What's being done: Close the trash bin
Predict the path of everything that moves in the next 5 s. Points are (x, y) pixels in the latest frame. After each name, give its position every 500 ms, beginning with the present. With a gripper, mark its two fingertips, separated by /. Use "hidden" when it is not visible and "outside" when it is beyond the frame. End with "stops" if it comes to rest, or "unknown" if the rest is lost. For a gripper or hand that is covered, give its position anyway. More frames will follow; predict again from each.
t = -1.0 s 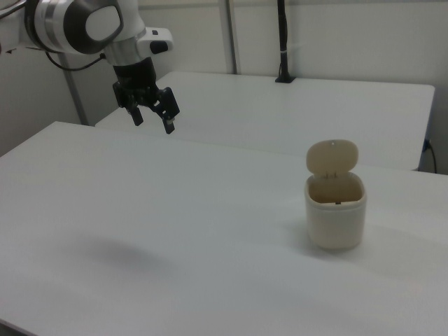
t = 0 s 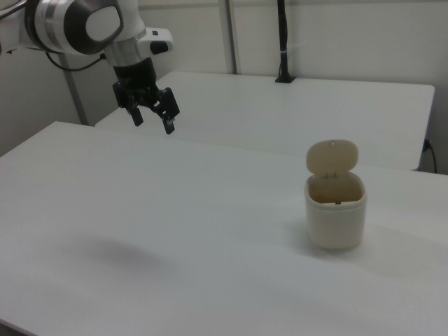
cream trash bin lid: (333, 158) (333, 158) (333, 158) (333, 158) (333, 158) (333, 158) (333, 158) (333, 158) (333, 158) (333, 161) (334, 167)
gripper: (170, 132)/(142, 125) (172, 132)/(143, 125) (172, 128)/(149, 116) (198, 114)/(185, 96) (251, 103)/(243, 83) (291, 96)/(291, 95) (314, 117)/(314, 117) (318, 128)/(318, 128) (328, 134)/(328, 133) (331, 139)/(331, 139) (335, 154)/(335, 153)

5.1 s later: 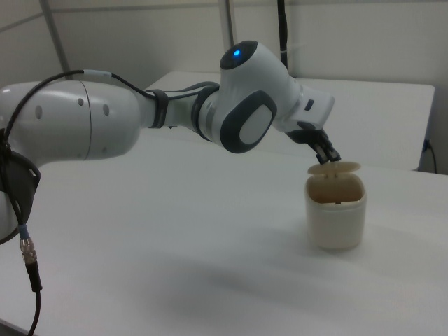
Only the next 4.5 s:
cream trash bin lid: (334, 168) (335, 178) (336, 184) stops
gripper: (337, 159)/(337, 158) (342, 179)/(342, 178) (338, 193)/(337, 192) (339, 193)/(339, 193) (342, 194)/(342, 194) (341, 192)/(341, 191) (285, 147)/(284, 146) (189, 127)/(177, 115) (147, 125)/(125, 114) (158, 126)/(126, 122)

